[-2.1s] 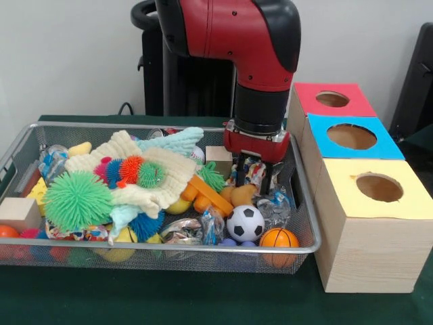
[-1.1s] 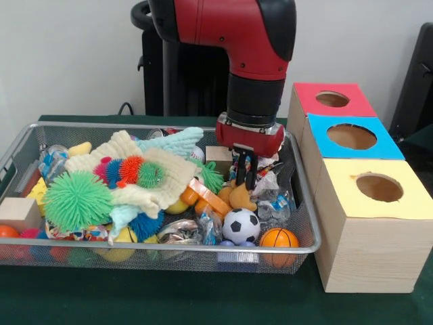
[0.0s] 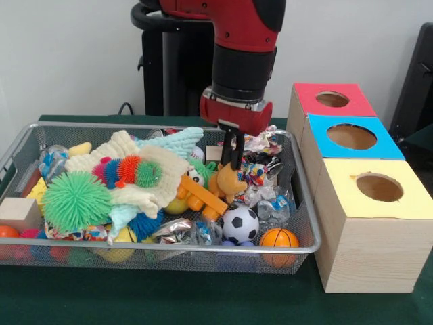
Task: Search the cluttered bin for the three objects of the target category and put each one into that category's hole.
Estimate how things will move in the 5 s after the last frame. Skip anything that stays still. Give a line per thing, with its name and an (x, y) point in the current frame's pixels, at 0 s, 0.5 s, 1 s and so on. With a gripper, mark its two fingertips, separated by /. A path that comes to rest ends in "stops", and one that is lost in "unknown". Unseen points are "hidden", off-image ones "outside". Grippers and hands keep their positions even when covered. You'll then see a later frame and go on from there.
brown teddy bear: (227, 181) (227, 148) (227, 130) (224, 123) (221, 122) (215, 124) (192, 163) (185, 193) (196, 201) stops
crumpled polka-dot paper: (253, 147) (245, 142) (246, 137) (249, 136) (246, 135) (241, 137) (233, 159) (232, 168) (233, 171) stops
gripper: (226, 165)/(226, 165) (232, 130)/(232, 130) (232, 110)/(232, 110) (230, 104)/(230, 104) (231, 100)/(231, 100) (228, 95)/(228, 95) (195, 150)/(195, 150) (196, 181)/(196, 181) (209, 193)/(207, 192) (226, 198)/(204, 191) (226, 198)/(204, 191)

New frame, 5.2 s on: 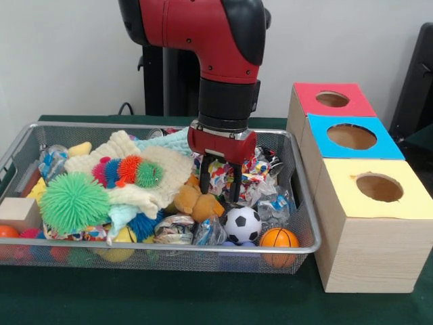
brown teddy bear: (197, 202) (195, 202) (194, 203) (194, 204) (195, 204) (195, 204) (195, 205) (194, 208) (195, 209) (190, 214) (183, 219)
crumpled polka-dot paper: (233, 173) (231, 172) (222, 175) (221, 180) (223, 181) (224, 181) (224, 182) (225, 185) (226, 187) (225, 191) (222, 195)
gripper: (226, 198)/(204, 191) (225, 197)/(203, 190) (202, 187)/(181, 179) (184, 182)/(164, 173) (186, 182)/(166, 174) (198, 183)/(177, 175) (208, 189)/(187, 181) (209, 200)/(187, 192) (211, 200)/(189, 192) (210, 207)/(189, 199) (205, 218)/(184, 210)

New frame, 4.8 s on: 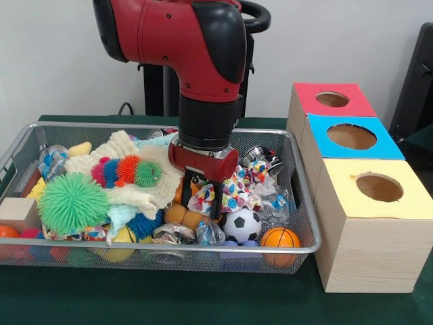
crumpled polka-dot paper: (223, 194) (220, 195) (221, 195) (228, 195) (229, 193) (226, 182) (226, 143) (221, 116) (165, 113) (114, 121) (117, 126)
gripper: (208, 213)/(187, 206) (203, 218)/(182, 210) (204, 220)/(183, 212) (194, 222)/(194, 222) (196, 218)/(196, 218) (195, 192)/(195, 192) (193, 126)/(193, 126) (186, 93)/(186, 93) (120, 93)/(120, 93) (73, 102)/(73, 102) (80, 113)/(80, 113)

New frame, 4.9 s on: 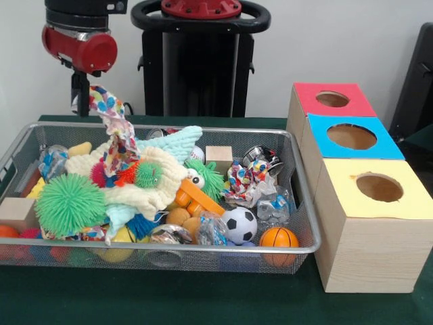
crumpled polka-dot paper: (115, 127) (126, 120) (122, 130) stops
crushed clear plastic bottle: (212, 232) (212, 232) (212, 232) (212, 232) (212, 232) (212, 232) (212, 232) (212, 232) (210, 232) (205, 231) (198, 228)
gripper: (72, 106)/(72, 106) (90, 116)/(87, 115) (106, 124)/(86, 116) (108, 125)/(88, 117) (124, 127)/(103, 119) (140, 129)/(117, 121) (173, 144)/(149, 137) (212, 177)/(187, 170) (224, 217)/(200, 209) (218, 232)/(195, 223) (205, 216)/(183, 208)

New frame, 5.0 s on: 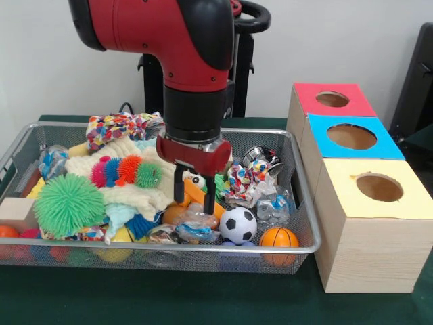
brown teddy bear: (183, 219) (183, 219) (183, 219) (183, 219) (183, 219) (184, 220) (186, 222) (190, 223) (195, 223) stops
crushed clear plastic bottle: (198, 227) (204, 232) (205, 234) (205, 234) (205, 234) (206, 235) (210, 241) (213, 242) stops
gripper: (201, 210)/(178, 201) (195, 202)/(173, 193) (197, 194)/(175, 186) (197, 190)/(175, 182) (186, 194)/(164, 186) (185, 212)/(164, 203) (185, 220)/(165, 212) (189, 223)/(169, 215) (193, 221)/(172, 213) (198, 214)/(176, 206) (197, 207)/(174, 199)

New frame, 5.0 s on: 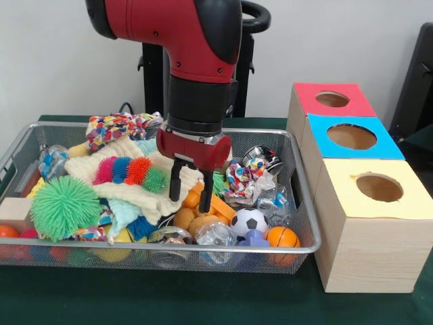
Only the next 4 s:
gripper: (197, 208)/(174, 199) (190, 190)/(170, 179) (201, 160)/(188, 147) (196, 151)/(187, 138) (166, 165)/(161, 150) (169, 164)/(169, 147) (163, 162)/(167, 145) (158, 151)/(162, 135) (149, 157)/(156, 145)

